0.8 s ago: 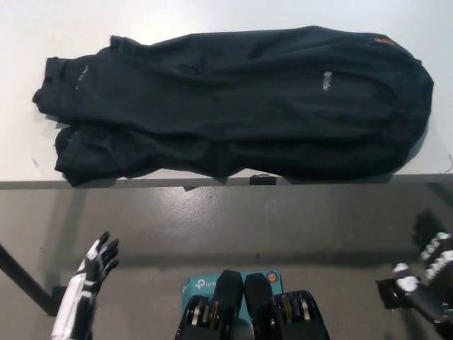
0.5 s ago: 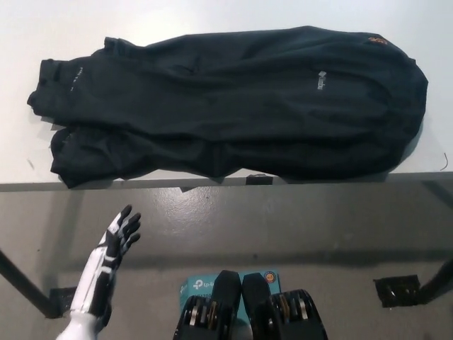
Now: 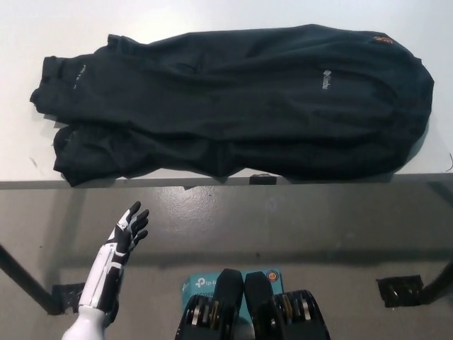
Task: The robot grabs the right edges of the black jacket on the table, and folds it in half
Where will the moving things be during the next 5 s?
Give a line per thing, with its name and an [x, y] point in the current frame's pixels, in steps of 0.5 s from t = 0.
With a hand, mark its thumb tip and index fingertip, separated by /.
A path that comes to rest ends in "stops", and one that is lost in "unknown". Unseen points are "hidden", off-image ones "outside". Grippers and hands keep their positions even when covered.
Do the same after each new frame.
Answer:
black jacket: [241, 105] [241, 105] [241, 105] [241, 105] [241, 105] [241, 105] [241, 105] [242, 102] [251, 99] [267, 91] [263, 79]
left hand: [126, 234]/[139, 203] [117, 239]/[128, 208] [109, 244]/[118, 214] [107, 246]/[115, 217] [113, 246]/[115, 216] [126, 247]/[116, 213] [132, 242]/[117, 208] [131, 237]/[117, 202] [130, 233]/[117, 198] [129, 230]/[118, 196] [126, 228]/[118, 194]
right hand: outside outside [440, 90]/[451, 77] [423, 116]/[444, 104] [419, 112]/[439, 101] [412, 102]/[428, 93] [400, 101]/[416, 90] [396, 71]/[408, 66] [407, 48]/[415, 45] [425, 39]/[433, 37] outside

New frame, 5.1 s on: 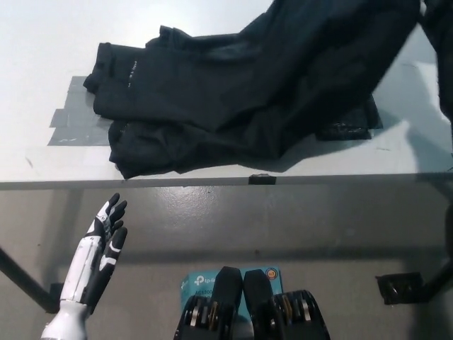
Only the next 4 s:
black jacket: [258, 76] [216, 79] [179, 89] [163, 99] stops
left hand: [124, 228]/[118, 194] [125, 227]/[118, 193] [147, 232]/[128, 194] [160, 229]/[141, 189] [162, 231]/[143, 190] [146, 228]/[141, 192] [135, 231]/[136, 199] [126, 230]/[129, 202] [103, 212]/[112, 182]
right hand: outside outside [103, 60]/[91, 14] [103, 123]/[81, 56] [87, 59]/[87, 12] outside [306, 115]/[317, 32] [344, 219]/[367, 136] [351, 249]/[382, 174]

